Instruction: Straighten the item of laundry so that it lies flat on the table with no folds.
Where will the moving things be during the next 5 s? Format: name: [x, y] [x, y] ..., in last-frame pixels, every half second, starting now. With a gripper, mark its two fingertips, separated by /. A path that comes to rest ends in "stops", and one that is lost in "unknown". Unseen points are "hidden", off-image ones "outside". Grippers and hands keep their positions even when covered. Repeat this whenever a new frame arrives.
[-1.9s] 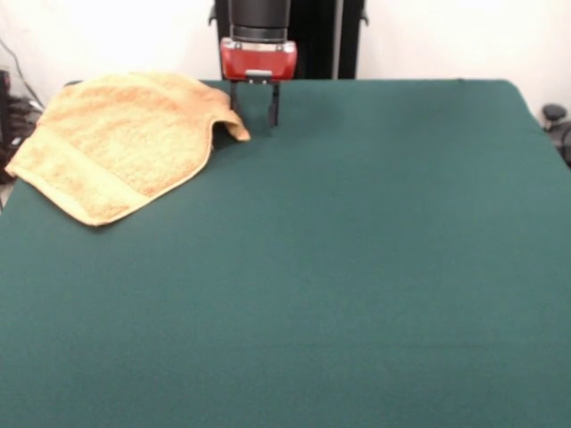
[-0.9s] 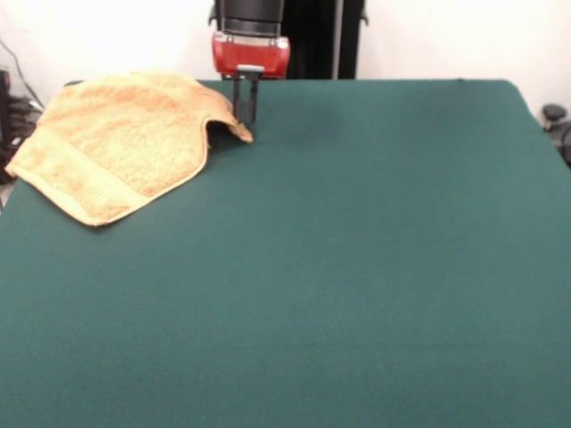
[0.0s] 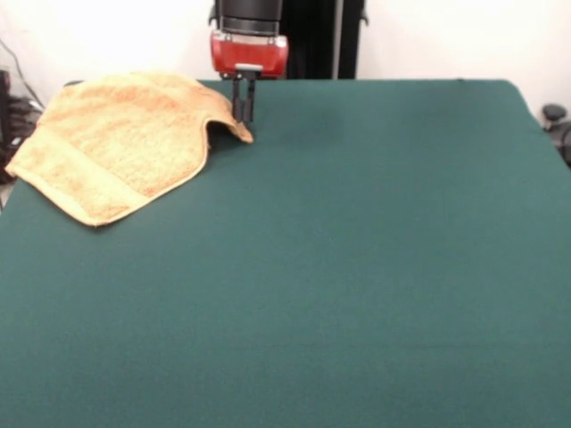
gripper: [244, 120]/[244, 120] [206, 71]/[206, 71] [182, 34]/[175, 32] [199, 34]/[164, 29] [225, 51]/[191, 47] [260, 101]/[229, 98] [278, 119]/[249, 118] [287, 122]/[259, 122] [284, 125]/[257, 125] [283, 126]/[256, 126] [277, 113]/[249, 113]

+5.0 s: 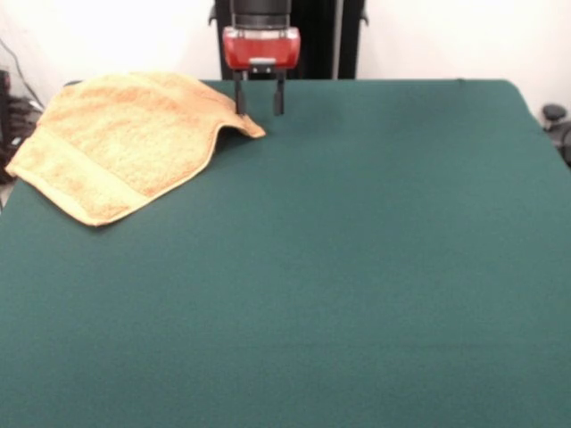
gripper: [279, 118]/[252, 118] [263, 95]/[235, 94] [275, 99]/[247, 99] [288, 113]/[262, 114] [295, 121]/[269, 123] [295, 121]/[269, 123] [280, 114]/[253, 116] [258, 99]/[230, 100] [262, 107]/[234, 108] [267, 119]/[239, 121] [274, 132]/[247, 135]

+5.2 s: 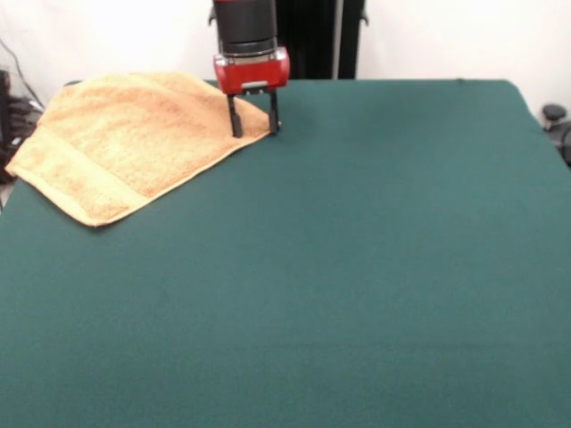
gripper: [274, 133]/[247, 136] [274, 132]/[248, 136] [280, 133]/[266, 135] [273, 134]/[273, 134] [277, 133]/[269, 134] [285, 132]/[258, 135] [281, 132]/[254, 135] [284, 134]/[257, 138] [283, 136]/[257, 139] [276, 138]/[258, 140] [265, 139]/[265, 139]

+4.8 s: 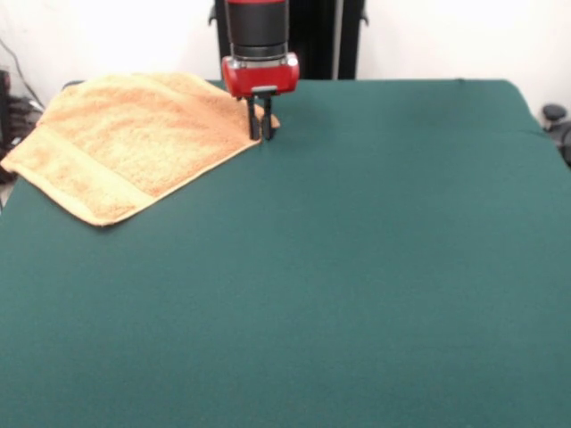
orange towel: [133, 140] [133, 140] [133, 140] [134, 140] [135, 140] [137, 140] [142, 141] [154, 142] [164, 144] [170, 144] [170, 144]
gripper: [266, 139]/[264, 139] [265, 139]/[265, 139] [266, 139]/[266, 139] [267, 139]/[267, 139] [269, 140]/[269, 140] [272, 142]/[272, 142] [280, 146]/[280, 146] [293, 151]/[293, 151] [307, 157]/[307, 157] [321, 164]/[321, 164] [321, 166]/[321, 166]

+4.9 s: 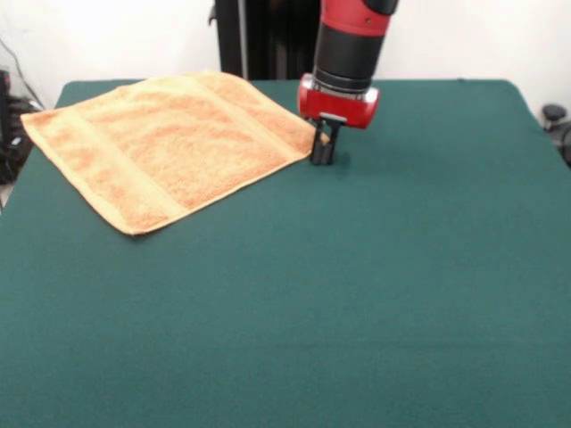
gripper: [321, 166]/[321, 166] [321, 166]/[321, 166] [322, 166]/[316, 164] [342, 175]/[314, 168] [347, 176]/[318, 169] [338, 161]/[307, 154] [321, 156]/[290, 149] [323, 159]/[292, 153] [330, 164]/[301, 159] [332, 167]/[304, 163] [332, 167]/[304, 163]

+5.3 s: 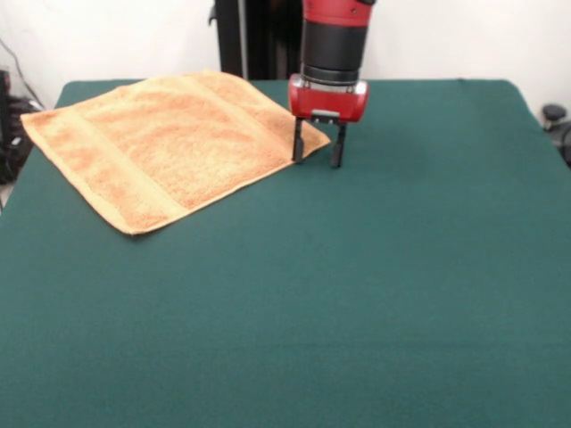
gripper: [332, 167]/[304, 163] [325, 160]/[296, 157] [288, 129]/[260, 125] [286, 123]/[258, 120] [297, 125]/[269, 122] [305, 128]/[279, 127] stops

